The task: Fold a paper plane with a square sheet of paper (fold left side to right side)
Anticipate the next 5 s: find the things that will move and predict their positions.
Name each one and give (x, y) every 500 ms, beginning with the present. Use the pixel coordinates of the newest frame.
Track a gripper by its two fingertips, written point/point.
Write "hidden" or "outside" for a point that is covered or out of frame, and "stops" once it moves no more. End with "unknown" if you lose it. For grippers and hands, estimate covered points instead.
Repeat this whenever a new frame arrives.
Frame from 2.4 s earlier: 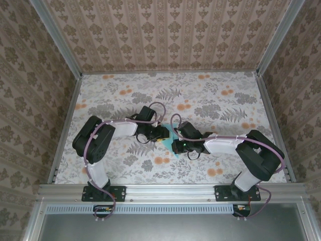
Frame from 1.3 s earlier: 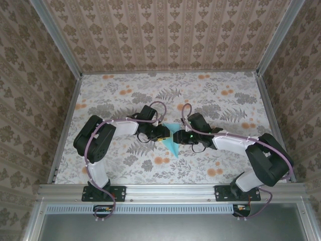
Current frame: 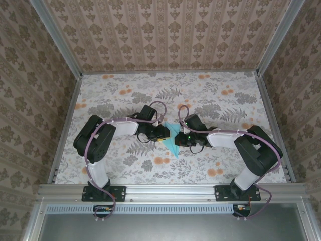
robot's left gripper: (165, 138)/(169, 137) (165, 138)/(169, 137) (165, 138)/(169, 137) (164, 138)/(168, 137) (166, 133)/(169, 132) (173, 133)/(175, 132) (172, 135)/(174, 135) stops
robot's right gripper: (175, 142)/(175, 142) (176, 142)/(177, 142) (177, 142)/(178, 142) (177, 142)/(177, 142) (176, 143)/(177, 143) (176, 143)/(177, 143) (176, 143)/(177, 143) (176, 142)/(179, 142) (172, 145)/(175, 146) (170, 149)/(173, 150) (170, 151)/(173, 152)

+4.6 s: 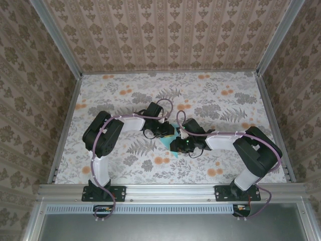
robot's left gripper: (172, 136)/(174, 135) (172, 136)/(174, 135) (172, 136)/(174, 135) (171, 136)/(174, 135) (171, 136)/(174, 135) (171, 136)/(174, 135) (171, 136)/(174, 135) (171, 136)/(174, 135) (168, 138)/(170, 138) (172, 143)/(174, 143) (172, 143)/(174, 143)
robot's right gripper: (170, 150)/(173, 150) (170, 152)/(173, 152) (171, 153)/(174, 153) (173, 156)/(176, 156) (177, 160)/(179, 160) (175, 151)/(175, 151) (174, 147)/(174, 147) (175, 149)/(175, 149) stops

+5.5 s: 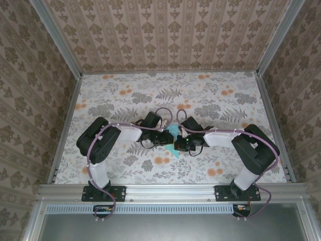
robot's left gripper: (172, 143)/(174, 143) (172, 142)/(173, 142) (169, 137)/(170, 137) (168, 134)/(169, 134) (167, 131)/(168, 131) (165, 126)/(166, 126) (162, 122)/(163, 121) (151, 117)/(155, 116) (155, 130)/(160, 128) (163, 132)/(168, 130) (170, 129)/(173, 127)
robot's right gripper: (176, 149)/(176, 149) (176, 149)/(176, 149) (176, 149)/(176, 149) (176, 149)/(176, 149) (176, 149)/(176, 149) (176, 149)/(176, 149) (176, 149)/(176, 149) (175, 148)/(176, 148) (178, 135)/(184, 136) (178, 137)/(185, 137) (180, 136)/(190, 137)

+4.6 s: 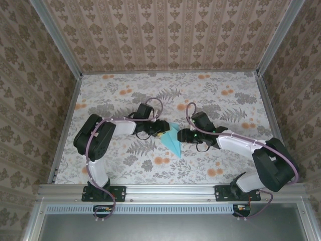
light blue folded paper: (172, 137) (172, 136) (170, 127) (168, 118) (170, 118) (172, 118) (175, 117) (179, 118) (180, 126) (179, 132) (179, 135)
robot's left gripper: (165, 132)/(169, 130) (172, 127)/(173, 127) (169, 111)/(169, 111) (168, 106)/(169, 105) (169, 105)/(169, 105) (168, 107)/(169, 106) (148, 109)/(156, 107) (124, 113)/(136, 110) (118, 115)/(131, 112) (118, 116)/(131, 112) (123, 118)/(135, 114)
robot's right gripper: (178, 137)/(185, 137) (181, 136)/(192, 137) (182, 132)/(191, 136) (172, 135)/(177, 139) (173, 128)/(176, 130) (177, 127)/(178, 127) (181, 127)/(181, 127) (183, 125)/(185, 125) (185, 130)/(186, 129) (182, 140)/(182, 139) (177, 149)/(180, 144)

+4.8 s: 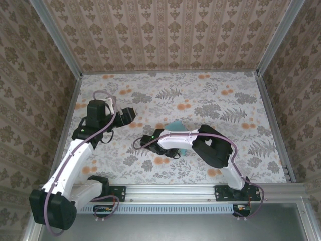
light blue folded paper: (178, 135) (181, 135) (179, 135) (179, 135) (177, 137) (175, 141) stops
robot's left gripper: (120, 117)/(133, 113) (129, 117)/(139, 113) (147, 127)/(156, 123) (167, 127)/(174, 124) (171, 127)/(172, 127) (167, 132)/(167, 132) (167, 133)/(167, 133) stops
robot's right gripper: (178, 147)/(180, 143) (174, 149)/(180, 142) (182, 138)/(193, 134) (189, 131)/(204, 132) (187, 131)/(202, 131) (183, 130)/(192, 132) (179, 131)/(186, 133) (176, 129)/(181, 131) (176, 131)/(180, 132) (177, 131)/(181, 132) (180, 134)/(181, 134)

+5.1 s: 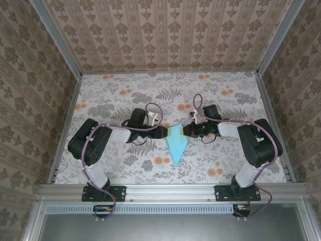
light blue folded paper: (177, 142) (176, 138) (176, 141) (175, 140) (175, 140) (175, 139) (177, 137) (178, 135) (178, 134) stops
robot's left gripper: (166, 133)/(169, 133) (164, 131)/(172, 135) (174, 145)/(183, 152) (174, 148)/(182, 154) (174, 150)/(177, 153) (176, 151)/(176, 152) (176, 149)/(176, 149) (178, 145)/(178, 145) stops
robot's right gripper: (181, 133)/(181, 133) (182, 130)/(182, 130) (180, 131)/(180, 131) (180, 132)/(180, 132) (180, 132)/(180, 132) (180, 131)/(181, 132) (190, 126)/(198, 129) (190, 137)/(197, 140) (183, 137)/(189, 138) (182, 135)/(187, 137) (179, 131)/(184, 133)

